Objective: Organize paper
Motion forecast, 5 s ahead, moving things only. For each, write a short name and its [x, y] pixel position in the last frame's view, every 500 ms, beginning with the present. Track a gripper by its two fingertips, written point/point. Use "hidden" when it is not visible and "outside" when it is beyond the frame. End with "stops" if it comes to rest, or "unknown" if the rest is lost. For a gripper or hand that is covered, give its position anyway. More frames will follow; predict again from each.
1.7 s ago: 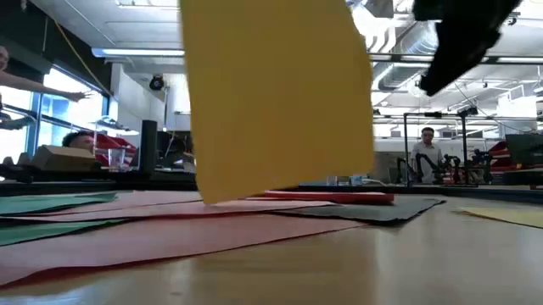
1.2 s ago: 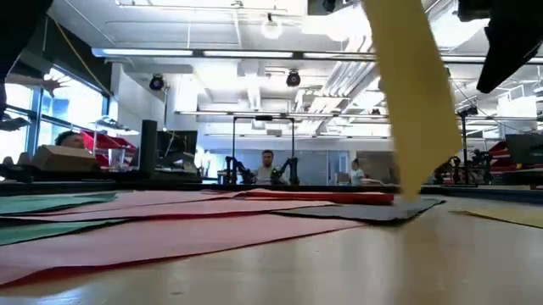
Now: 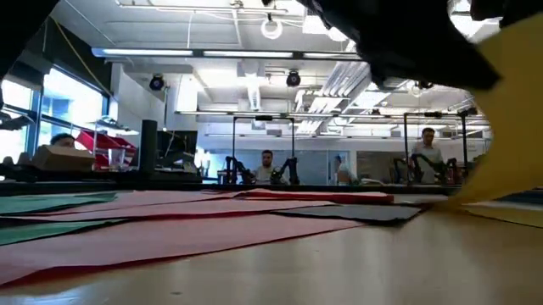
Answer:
yellow paper sheet: [519, 123] [519, 168] [519, 212] [524, 212] [517, 208] [515, 211] [515, 212] [513, 212] [525, 214] stops
left gripper: [497, 83]/[501, 78] outside outside outside outside outside outside outside outside [243, 23]/[200, 29] [246, 60]/[212, 65]
right gripper: outside outside outside outside [466, 133]/[461, 125] [458, 186]/[446, 174] [479, 224]/[467, 212] [523, 227]/[518, 222] [524, 132]/[518, 127] [448, 127]/[441, 121] [387, 141]/[379, 133]

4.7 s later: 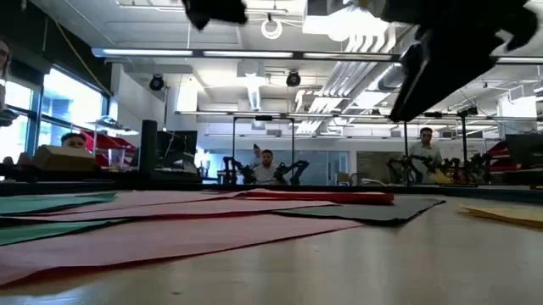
pink paper sheet: [318, 197] [317, 196] [316, 195] [318, 193] [329, 191] [331, 187] [344, 160] [409, 162] [409, 184] [412, 193] [396, 191]
pink paper sheet: [187, 208] [189, 208] [192, 208] [196, 208] [199, 208] [188, 209] [185, 209] [185, 209] [171, 208] [161, 207] [160, 207]
gray paper sheet: [369, 209] [368, 209] [366, 208] [367, 207] [378, 207] [375, 208] [373, 208] [373, 208] [343, 207] [324, 205] [321, 205]
pink paper sheet: [153, 240] [158, 239] [164, 239] [171, 238] [177, 239] [165, 239] [161, 239] [161, 239] [154, 236] [149, 233] [148, 233]
left gripper: [243, 23]/[200, 29] [248, 85]/[219, 88] [253, 148]/[238, 148] [258, 197]/[254, 196] [259, 198]/[255, 196] [256, 168]/[252, 167] [268, 139]/[272, 132] [307, 174]/[304, 172] [291, 196]/[287, 194] [274, 199]/[271, 197] [271, 199]/[268, 197]
right gripper: [397, 124]/[389, 118] [379, 152]/[371, 143] [362, 180]/[353, 167] [349, 202]/[341, 182] [352, 199]/[346, 180] [349, 193]/[350, 175] [387, 144]/[389, 134] [436, 144]/[436, 136] [402, 184]/[402, 175] [403, 202]/[403, 193] [375, 193]/[387, 182]

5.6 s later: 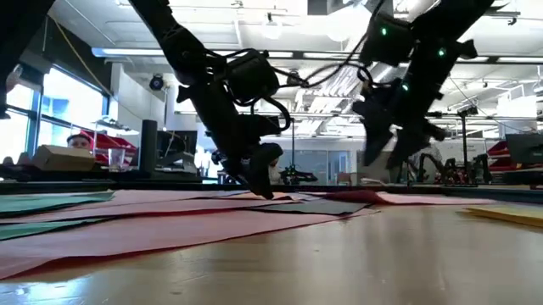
pink paper sheet: [406, 198] [411, 198] [424, 199] [437, 199] [450, 199] stops
pink paper sheet: [160, 207] [160, 207] [160, 207] [160, 207] [160, 207] [160, 207] [160, 207] [160, 207] [157, 205] [150, 202] [135, 190]
gray paper sheet: [321, 205] [321, 205] [321, 205] [322, 204] [322, 204] [322, 204] [322, 204] [322, 204] [320, 204] [314, 204] [305, 204]
left gripper: [271, 199]/[268, 197] [271, 199]/[268, 197] [271, 199]/[268, 197] [271, 199]/[268, 197] [271, 199]/[268, 197] [267, 185]/[274, 178] [253, 142]/[255, 137] [192, 150]/[188, 148] [146, 187]/[142, 185] [145, 194]/[140, 193] [144, 196]/[140, 194]
right gripper: [366, 166]/[388, 169] [418, 201]/[443, 200] [418, 201]/[442, 200] [418, 201]/[441, 200] [418, 202]/[440, 200] [415, 189]/[436, 187] [393, 174]/[405, 170] [326, 162]/[323, 152] [260, 188]/[255, 164] [224, 201]/[221, 166] [212, 189]/[216, 167]

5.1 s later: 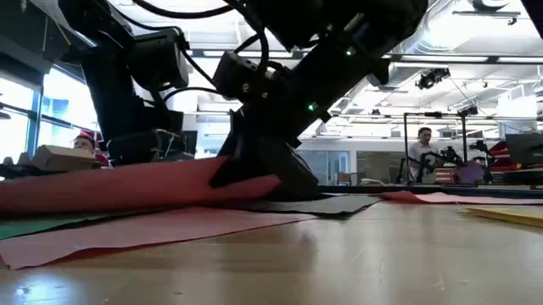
pink paper sheet: [132, 187] [148, 174] [291, 161] [370, 159] [408, 163] [445, 168] [424, 173] [417, 176] [411, 185] [416, 187] [426, 193]
gray paper sheet: [304, 204] [304, 204] [299, 204] [295, 204] [293, 204] stops
left gripper: [144, 196]/[140, 194] [161, 156]/[156, 154] [171, 143]/[167, 140] [177, 140]/[174, 137] [181, 143]/[178, 141] [185, 147]/[182, 145] [198, 126]/[188, 127] stops
right gripper: [211, 186]/[216, 168] [243, 179]/[248, 168] [359, 158]/[359, 148] [423, 151]/[420, 143] [451, 155]/[448, 147] [479, 159]/[475, 152] [417, 171]/[417, 164] [406, 171]/[407, 164] [389, 176]/[392, 170] [387, 176]/[400, 168] [369, 176]/[391, 170]

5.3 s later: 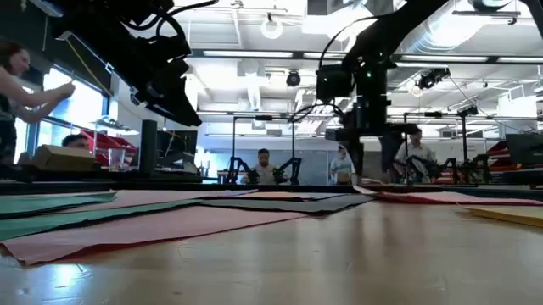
pink paper sheet: [433, 196] [439, 196] [446, 197] stops
pink paper sheet: [143, 199] [143, 199] [143, 199] [143, 199] [143, 199] [143, 199] [132, 191] [121, 183] [123, 175] [275, 153] [364, 167]
left gripper: [201, 125]/[192, 125] [201, 125]/[192, 125] [201, 125]/[192, 125] [192, 133]/[185, 133] [155, 157]/[149, 155] [83, 194]/[75, 191] [99, 181]/[90, 178] [116, 167]/[106, 166] [139, 144]/[132, 142] [158, 123]/[141, 127] [168, 121]/[151, 125]
right gripper: [359, 176]/[385, 172] [356, 188]/[383, 183] [361, 194]/[385, 187] [324, 180]/[338, 174] [261, 176]/[263, 164] [204, 201]/[199, 175] [196, 187]/[194, 168] [187, 174]/[189, 162] [191, 157]/[194, 150] [303, 126]/[305, 119] [391, 154]/[391, 147]

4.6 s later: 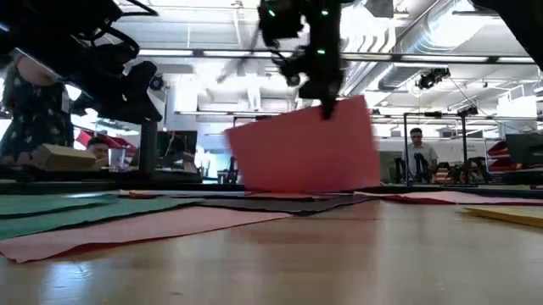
pink paper sheet: [305, 149] [379, 172] [373, 186] [389, 184] [393, 193] [396, 194] [401, 193] [406, 192] [413, 190] [420, 188] [422, 185]
left gripper: [161, 119]/[143, 124] [170, 122]/[153, 125] [175, 117]/[159, 122] [182, 107]/[169, 114] [183, 111]/[172, 119] [180, 117]/[170, 124] [179, 119]/[169, 125] [178, 121]/[168, 127] stops
right gripper: [326, 119]/[327, 113] [407, 163]/[406, 156] [356, 183]/[357, 176] [384, 179]/[384, 172] [364, 190]/[368, 183] [358, 189]/[363, 183] [369, 187]/[373, 180] [380, 184]/[382, 178] [387, 181]/[389, 174] [394, 177]/[396, 171] [398, 175]/[400, 169]

